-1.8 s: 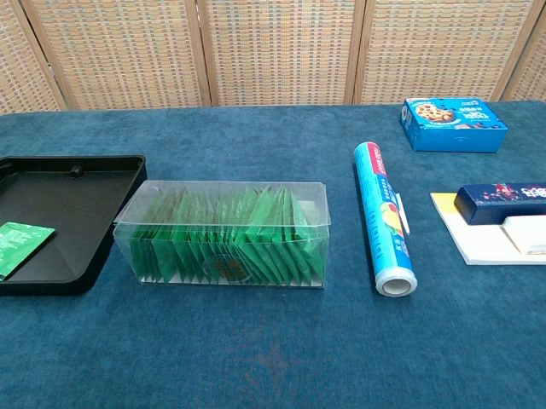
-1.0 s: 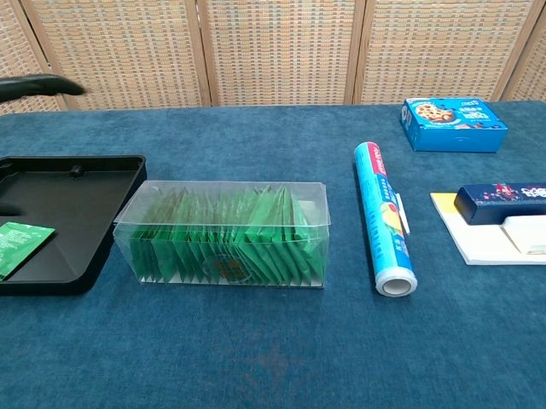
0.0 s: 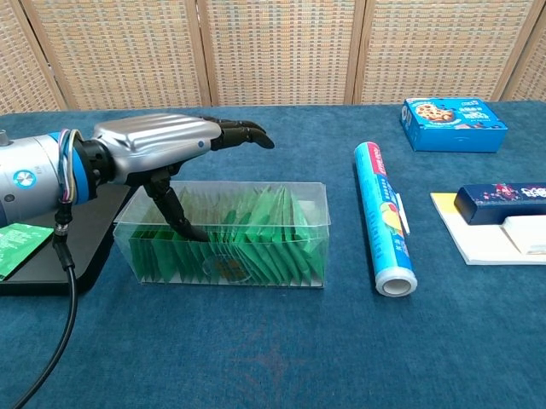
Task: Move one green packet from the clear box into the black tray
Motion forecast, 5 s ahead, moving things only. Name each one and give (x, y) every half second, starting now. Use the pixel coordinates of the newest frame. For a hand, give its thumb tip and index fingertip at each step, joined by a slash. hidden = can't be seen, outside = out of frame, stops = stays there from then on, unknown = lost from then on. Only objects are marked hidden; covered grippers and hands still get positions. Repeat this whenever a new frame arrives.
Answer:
clear plastic box with hinged lid: (225, 233) (227, 231) (226, 226) (225, 217) (226, 203) (227, 199) (227, 199) (224, 201) (224, 202) (224, 209) (224, 212)
five-fingered robot hand: (209, 239)/(273, 147) (213, 220)/(267, 146) (210, 194)/(253, 136) (205, 167)/(239, 125) (203, 147)/(228, 118) (197, 133)/(219, 117) (190, 145)/(206, 146) (183, 153)/(189, 165) (178, 134)/(201, 114) (172, 108)/(205, 81) (195, 128)/(218, 120)

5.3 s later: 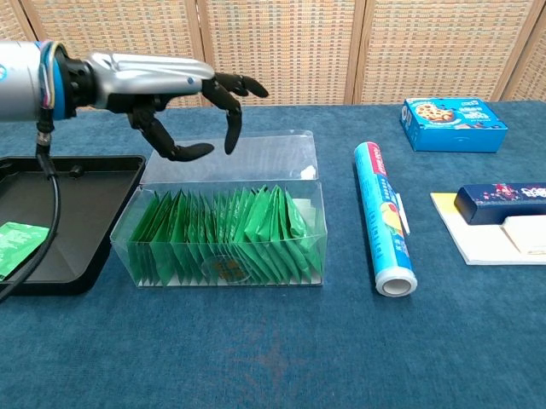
green packet: (301, 233) (301, 233) (301, 233) (301, 233) (301, 233) (301, 233) (302, 233) (303, 233) (301, 231) (298, 215) (290, 151)
five-fingered robot hand: (213, 147)/(228, 153) (256, 187)/(269, 189) (277, 208)/(291, 204) (278, 216)/(295, 207) (278, 220)/(295, 211) (281, 224)/(298, 215) (285, 224)/(299, 216) (289, 221)/(297, 215) (291, 218)/(292, 214) (295, 199)/(296, 196) (283, 130)/(285, 126)

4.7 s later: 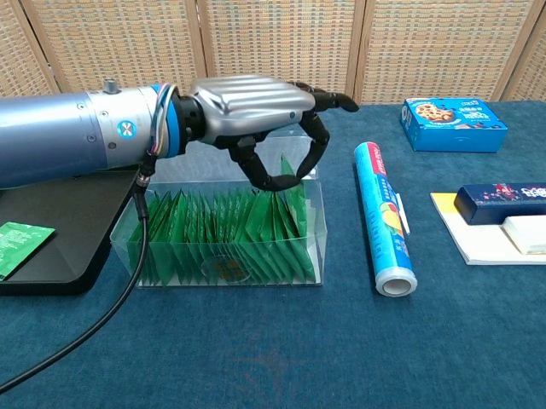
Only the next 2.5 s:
green packet: (296, 197) (284, 111) (139, 128) (17, 154) (55, 219) (55, 219)
five-fingered robot hand: (299, 180)/(299, 176) (270, 87)/(273, 83) (120, 103)/(121, 99) (0, 130)/(0, 126) (0, 128)/(0, 115) outside

